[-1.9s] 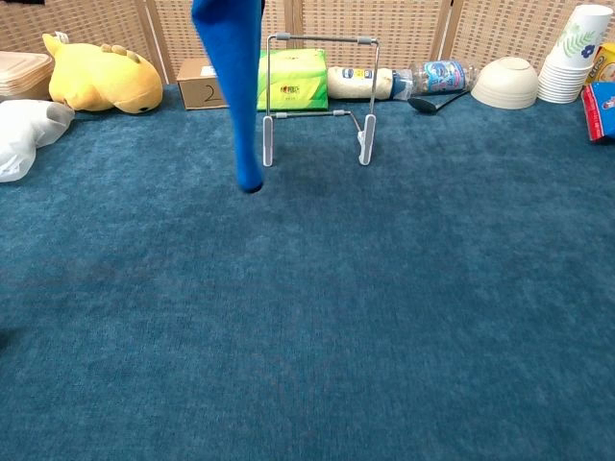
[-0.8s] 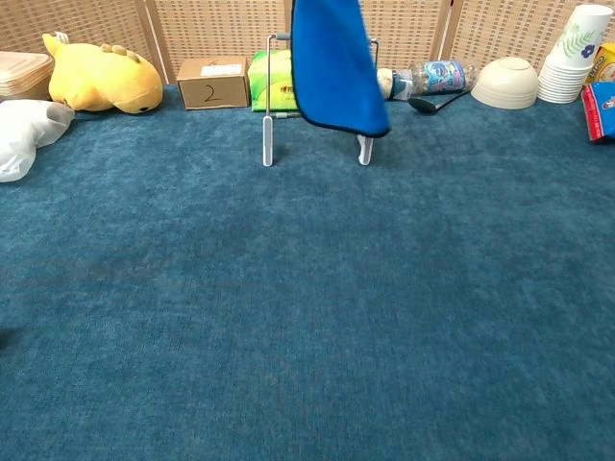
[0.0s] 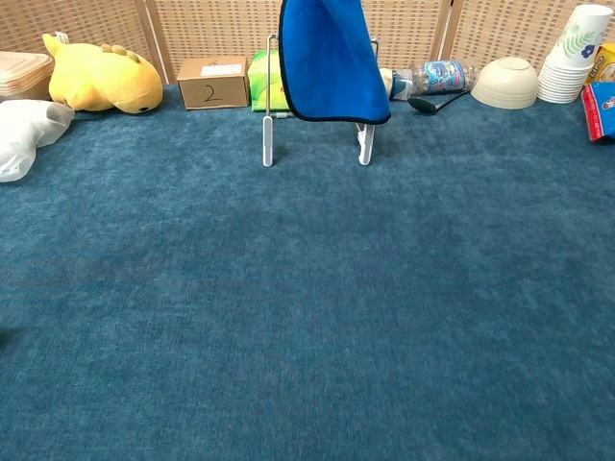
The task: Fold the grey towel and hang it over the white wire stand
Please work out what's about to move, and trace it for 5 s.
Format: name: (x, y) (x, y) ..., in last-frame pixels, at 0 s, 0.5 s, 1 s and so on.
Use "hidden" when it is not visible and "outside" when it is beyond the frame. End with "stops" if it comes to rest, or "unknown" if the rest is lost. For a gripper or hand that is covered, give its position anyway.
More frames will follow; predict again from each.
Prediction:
blue towel with black trim: (330, 53) (313, 50) (297, 56) (307, 56) (314, 60) (314, 67) (313, 69) (310, 76) (308, 80) stops

